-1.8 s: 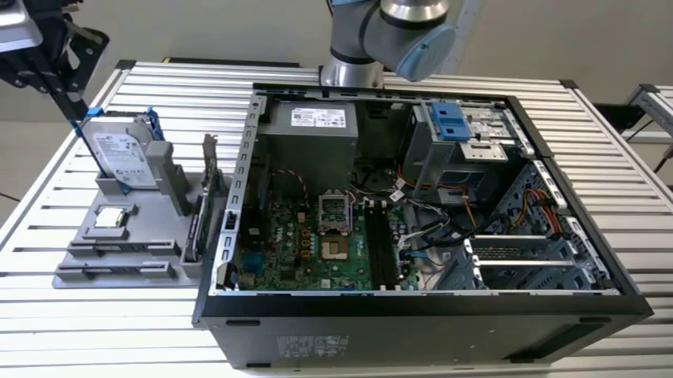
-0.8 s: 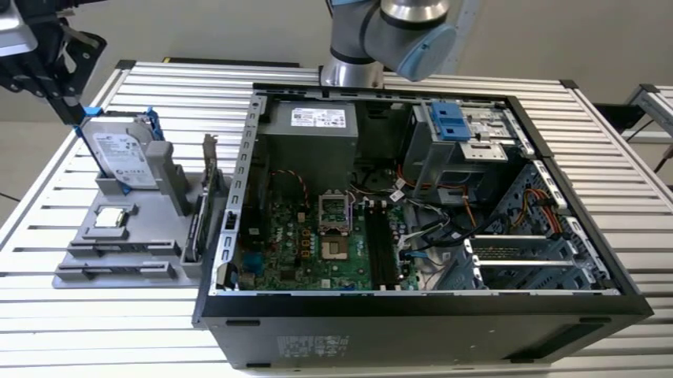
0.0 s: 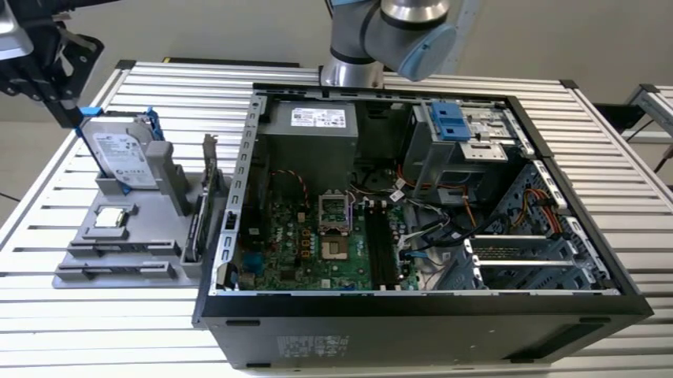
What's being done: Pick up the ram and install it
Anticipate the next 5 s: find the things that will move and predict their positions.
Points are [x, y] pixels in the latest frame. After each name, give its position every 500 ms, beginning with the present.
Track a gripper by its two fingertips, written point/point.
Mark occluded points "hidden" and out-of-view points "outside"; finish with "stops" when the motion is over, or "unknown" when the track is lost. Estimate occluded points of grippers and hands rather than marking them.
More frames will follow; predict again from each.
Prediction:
gripper: [75, 121]/[75, 121] [73, 124]/[73, 124] [71, 127]/[71, 127] [69, 131]/[69, 131] [67, 134]/[67, 134] [65, 136]/[65, 136] [63, 139]/[63, 139] [61, 142]/[61, 142] [58, 146]/[58, 146] [56, 149]/[56, 149] [53, 153]/[53, 153]

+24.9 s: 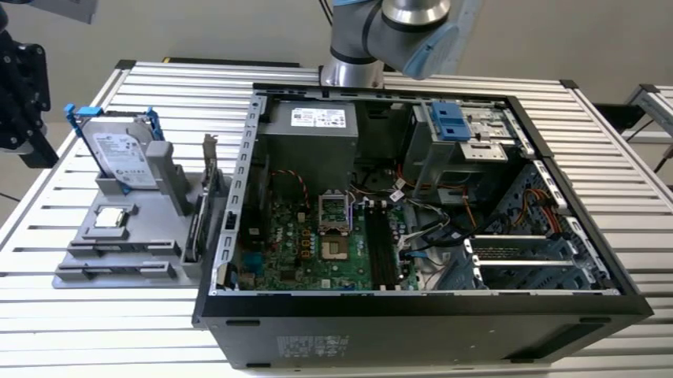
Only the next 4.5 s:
gripper: [47, 162]/[47, 162] [47, 162]/[47, 162] [47, 162]/[47, 162] [47, 162]/[47, 162] [47, 162]/[47, 162] [59, 124]/[17, 185] stops

